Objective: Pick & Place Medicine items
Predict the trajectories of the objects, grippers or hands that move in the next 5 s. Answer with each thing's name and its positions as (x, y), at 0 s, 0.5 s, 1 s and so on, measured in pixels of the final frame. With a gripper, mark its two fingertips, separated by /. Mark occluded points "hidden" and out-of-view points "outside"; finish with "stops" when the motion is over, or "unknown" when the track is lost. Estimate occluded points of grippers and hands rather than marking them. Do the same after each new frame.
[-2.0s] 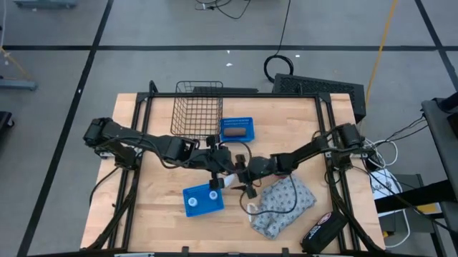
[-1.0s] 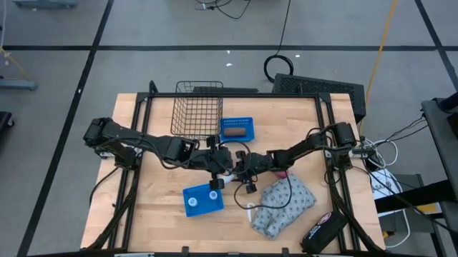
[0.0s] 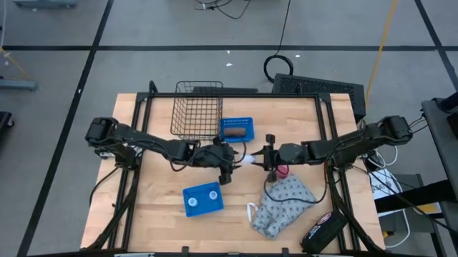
small white medicine bottle: (247, 160) (245, 161) (247, 159) (246, 150) (244, 143) (244, 143) (243, 144) (243, 146) (241, 149) (250, 150) (253, 153)
robot's left gripper: (239, 153)/(241, 165) (242, 152)/(244, 164) (246, 157)/(247, 163) (251, 152)/(251, 159) (242, 142)/(241, 148) (243, 142)/(241, 149) (241, 144)/(239, 151) (242, 144)/(239, 151) (245, 149)/(238, 163) (249, 148)/(248, 165) (252, 148)/(252, 163)
robot's right gripper: (251, 162)/(251, 156) (249, 164)/(249, 158) (249, 166)/(249, 156) (262, 152)/(265, 141) (251, 150)/(253, 139) (238, 154)/(238, 143) (243, 151)/(243, 138) (243, 148)/(243, 141) (241, 151)/(241, 144) (250, 153)/(250, 147) (251, 156)/(251, 150)

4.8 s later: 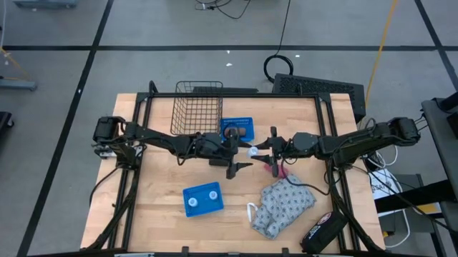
robot's left gripper: (252, 147)/(253, 164) (252, 150)/(253, 161) (252, 152)/(253, 159) (250, 148)/(251, 154) (250, 146)/(250, 153) (250, 147)/(250, 153) (253, 150)/(254, 156) (254, 147)/(254, 154) (253, 147)/(253, 153) (252, 145)/(253, 155) (237, 136)/(242, 153)
robot's right gripper: (251, 155)/(251, 149) (251, 158)/(251, 152) (251, 158)/(251, 152) (260, 154)/(261, 143) (258, 153)/(258, 141) (252, 153)/(251, 142) (245, 154)/(245, 144) (247, 153)/(247, 145) (249, 153)/(249, 145) (249, 153)/(249, 147) (250, 154)/(250, 149)

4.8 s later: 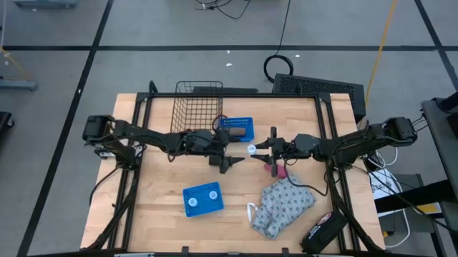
small white medicine bottle: (252, 150) (251, 151) (250, 151) (248, 150) (245, 148) hidden hidden hidden hidden (203, 195) (205, 195)
robot's left gripper: (242, 141)/(245, 158) (247, 136)/(249, 154) (251, 141)/(252, 158) (254, 147)/(254, 155) (250, 145)/(251, 152) (224, 170)/(224, 177) (206, 193)/(205, 200) (204, 190)/(205, 197) (205, 189)/(206, 196) (205, 192)/(206, 199) (207, 191)/(208, 200)

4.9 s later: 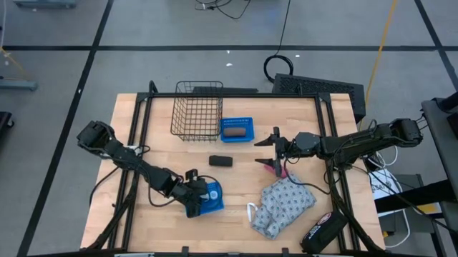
pink bandage roll: (277, 169) (277, 169) (277, 169) (276, 169) (276, 169) (272, 165) (261, 157) (257, 151) (256, 152) (255, 150) (255, 146)
robot's left gripper: (207, 192)/(208, 199) (207, 187)/(208, 204) (207, 168)/(206, 188) (204, 139)/(208, 159) (207, 132)/(213, 150) (210, 130)/(216, 148) (217, 125)/(223, 142) (236, 137)/(242, 153) (248, 138)/(254, 153) (251, 147)/(253, 152) (252, 142)/(253, 145)
robot's right gripper: (254, 159)/(254, 145) (255, 159)/(254, 146) (258, 159)/(259, 147) (272, 168)/(276, 157) (278, 176)/(281, 166) (278, 173)/(280, 167) (261, 162)/(261, 157) (257, 152)/(257, 148) (254, 155)/(255, 151) (254, 154)/(254, 150) (260, 152)/(262, 144)

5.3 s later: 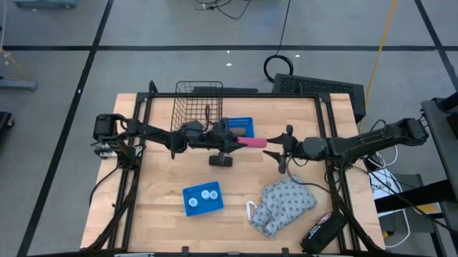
pink bandage roll: (253, 143) (252, 145) (252, 146) (252, 147) (249, 147) (248, 147) (248, 148) (246, 145) (240, 131) (235, 122) (235, 124)
robot's left gripper: (247, 140)/(247, 143) (247, 142)/(246, 145) (247, 146)/(246, 150) (247, 147)/(246, 150) (234, 141)/(235, 150) (241, 130)/(243, 144) (249, 142)/(248, 153) (244, 142)/(244, 145) (241, 128)/(241, 131) (235, 122)/(235, 124) (235, 124)/(235, 127)

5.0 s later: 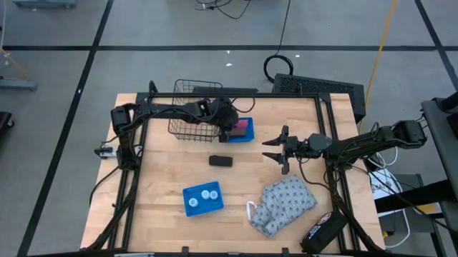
black bandage roll: (220, 161) (220, 161) (220, 161) (220, 161) (220, 161) (220, 161) (220, 161) (221, 160) (222, 160) (227, 153) (235, 143)
robot's left gripper: (235, 124)/(235, 127) (233, 118)/(234, 125) (235, 117)/(236, 124) (233, 114)/(236, 122) (224, 150)/(224, 158) (221, 158)/(222, 166) (220, 160)/(220, 167) (221, 158)/(221, 166) (220, 158)/(220, 165) (224, 160)/(225, 162) (233, 147)/(233, 149)

